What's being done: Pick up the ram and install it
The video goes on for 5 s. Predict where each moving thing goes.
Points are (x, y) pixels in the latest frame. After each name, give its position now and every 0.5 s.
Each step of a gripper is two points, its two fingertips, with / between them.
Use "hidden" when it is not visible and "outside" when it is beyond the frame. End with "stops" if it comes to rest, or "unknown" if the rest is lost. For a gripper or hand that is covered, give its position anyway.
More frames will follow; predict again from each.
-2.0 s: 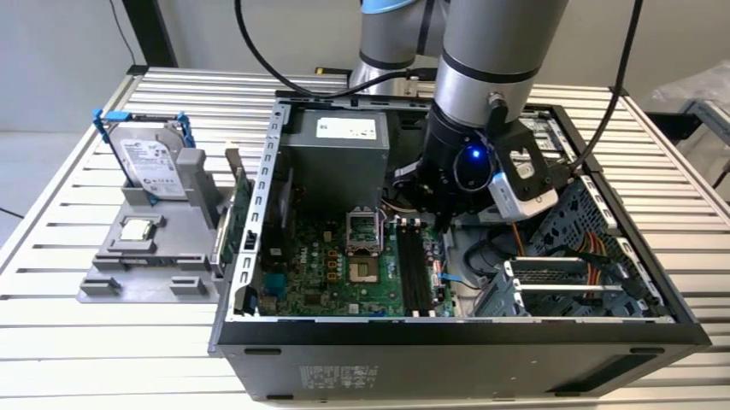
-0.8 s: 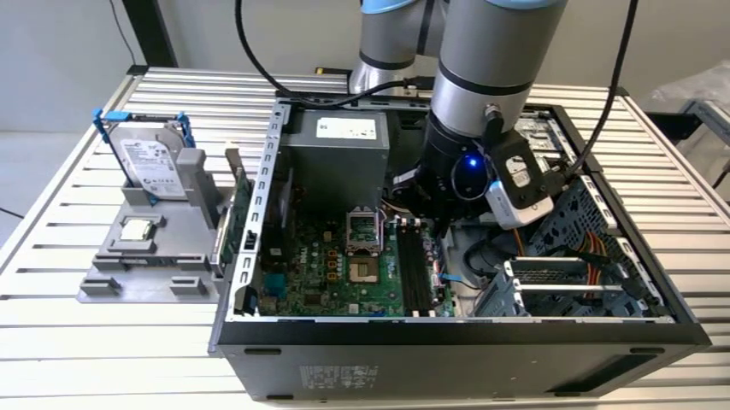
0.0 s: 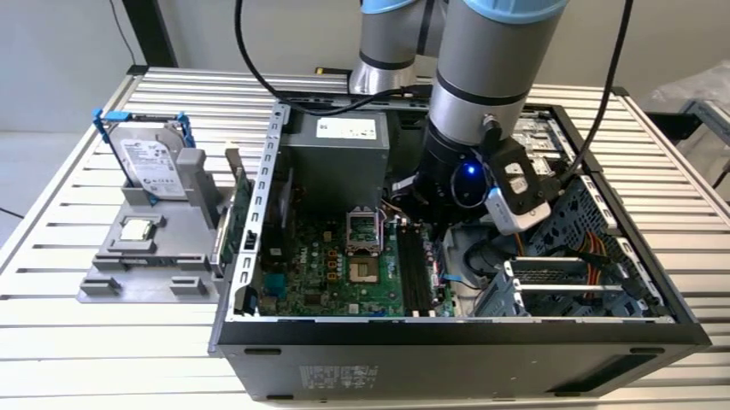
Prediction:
RAM stick: (438, 231) (437, 235) (437, 239) (437, 242) (436, 246) (435, 249) (434, 253) (433, 255) (432, 257) stops
gripper: (435, 236)/(435, 236) (434, 238)/(434, 238) (434, 241)/(434, 241) (433, 243)/(433, 243) (433, 246)/(433, 246) (432, 249)/(432, 249) (431, 251)/(431, 251) (431, 252)/(431, 252) stops

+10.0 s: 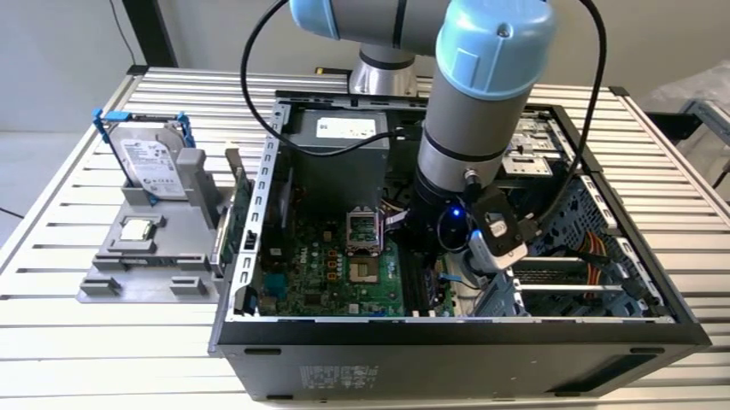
gripper: (427, 263)/(427, 263) (427, 263)/(427, 263) (427, 263)/(427, 263) (427, 263)/(427, 263) (427, 263)/(427, 263) (426, 263)/(426, 263) (426, 263)/(426, 263) (426, 263)/(426, 263) (425, 265)/(425, 265) (425, 265)/(425, 265) (458, 260)/(395, 261)

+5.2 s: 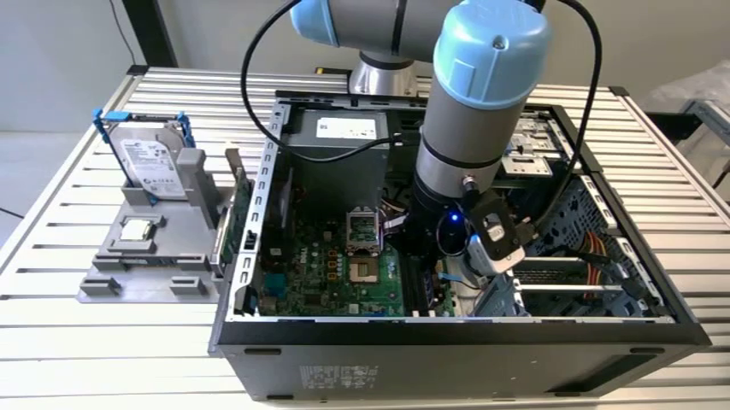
gripper: (458, 260)/(395, 261) (460, 257)/(396, 258) (463, 250)/(398, 250) (456, 248)/(407, 249) (430, 253)/(430, 253) stops

